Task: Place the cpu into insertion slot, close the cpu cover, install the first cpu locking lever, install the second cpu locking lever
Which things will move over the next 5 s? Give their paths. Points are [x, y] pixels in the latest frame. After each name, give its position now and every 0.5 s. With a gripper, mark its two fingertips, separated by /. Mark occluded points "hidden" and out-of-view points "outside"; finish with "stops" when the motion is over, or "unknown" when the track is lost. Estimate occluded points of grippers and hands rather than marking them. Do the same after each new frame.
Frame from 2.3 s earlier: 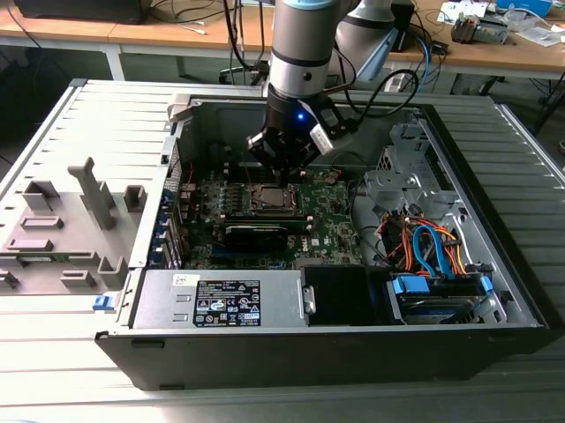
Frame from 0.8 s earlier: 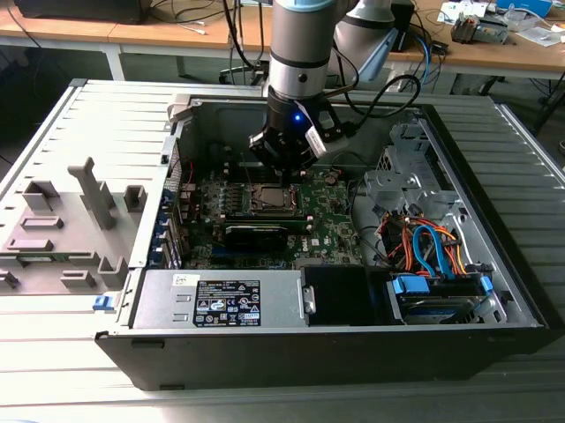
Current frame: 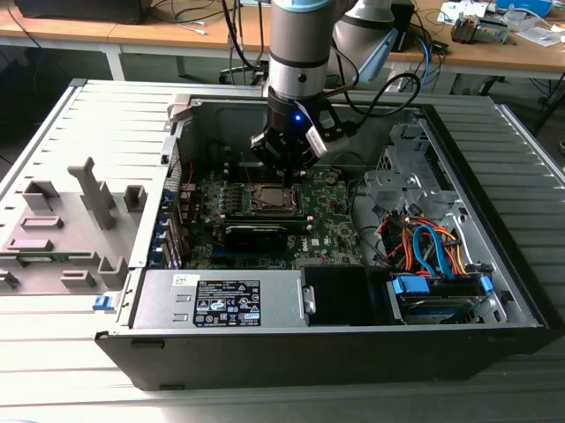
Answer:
gripper: [288, 186]/[288, 186] [287, 186]/[287, 186] [284, 186]/[284, 186] [281, 185]/[281, 186] [280, 185]/[279, 185] [278, 185]/[278, 185] [277, 183]/[277, 183] [276, 181]/[276, 181] [276, 179]/[276, 179] stops

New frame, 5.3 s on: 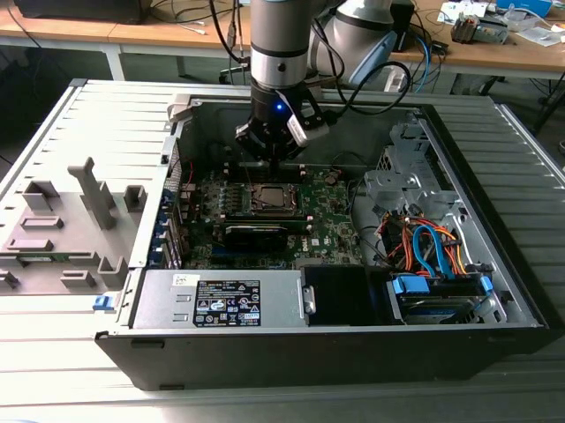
gripper: [274, 176]/[274, 176] [274, 176]/[273, 176] [273, 176]/[272, 176] [272, 176]/[271, 176] [270, 176]/[269, 176] [267, 176]/[266, 176] [263, 176]/[263, 176] [260, 176]/[259, 176] [257, 176]/[256, 176] [254, 176]/[253, 176] [251, 176]/[251, 176]

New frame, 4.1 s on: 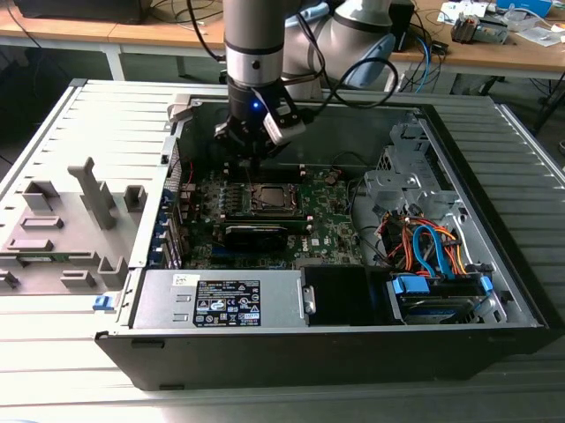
gripper: [256, 176]/[256, 176] [253, 176]/[253, 176] [251, 176]/[250, 176] [249, 175]/[248, 175] [247, 175]/[246, 175] [245, 175]/[244, 175] stops

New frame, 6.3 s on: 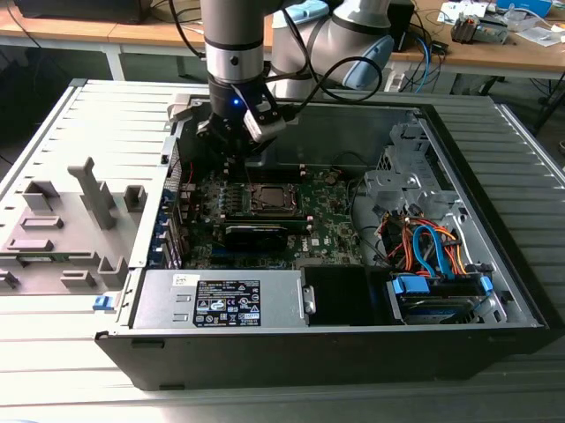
gripper: [241, 174]/[240, 174] [240, 174]/[240, 174] [239, 173]/[239, 173] [237, 171]/[237, 171] [236, 169]/[235, 169] [236, 165]/[235, 165] [236, 161]/[236, 161] [236, 160]/[236, 160] stops

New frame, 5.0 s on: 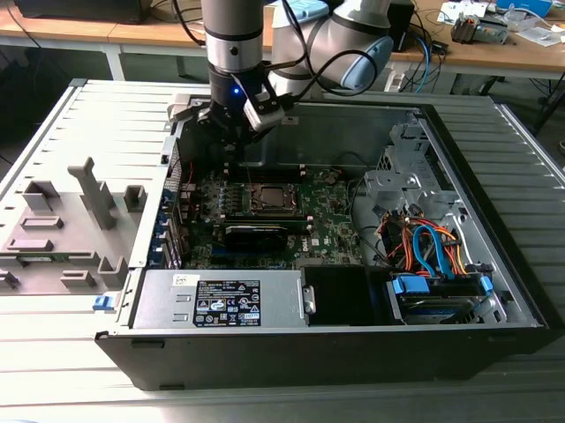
thin metal CPU locking lever: [248, 169] [248, 169] [249, 169] [249, 169] [250, 169] [251, 169] [251, 168] [259, 171] [267, 175] stops
gripper: [241, 160]/[240, 160] [242, 160]/[242, 160] [243, 160]/[243, 160] [244, 160]/[244, 160] [245, 160]/[244, 160] [246, 160]/[246, 160] [248, 161]/[248, 161] stops

